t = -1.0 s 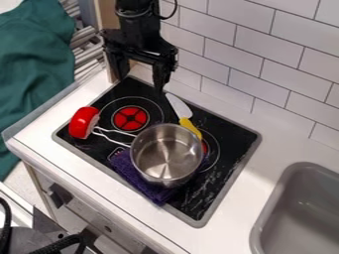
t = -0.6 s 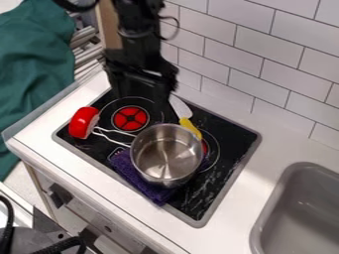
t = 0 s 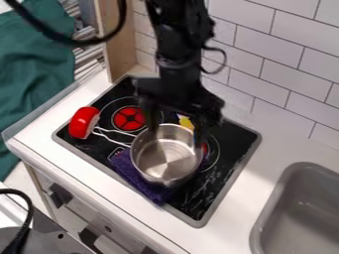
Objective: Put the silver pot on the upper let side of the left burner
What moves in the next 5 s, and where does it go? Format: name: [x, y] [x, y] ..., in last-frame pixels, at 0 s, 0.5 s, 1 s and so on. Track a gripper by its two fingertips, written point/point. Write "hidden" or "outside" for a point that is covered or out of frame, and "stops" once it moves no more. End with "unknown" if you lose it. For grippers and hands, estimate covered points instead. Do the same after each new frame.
silver pot: [165, 155] [165, 155] [160, 152] [153, 140] [146, 129] [141, 117] [138, 104] [136, 92] [133, 92] [129, 96] [129, 96]
black robot gripper: [153, 131]/[199, 145] [154, 161]/[196, 177] [162, 173]/[186, 182] [166, 160]/[183, 167] [169, 147]/[179, 151] [166, 133]/[174, 136] [160, 118]/[166, 122] [153, 104]/[159, 107] [143, 105]/[154, 110] [129, 101]/[152, 112] [131, 81]/[160, 94]

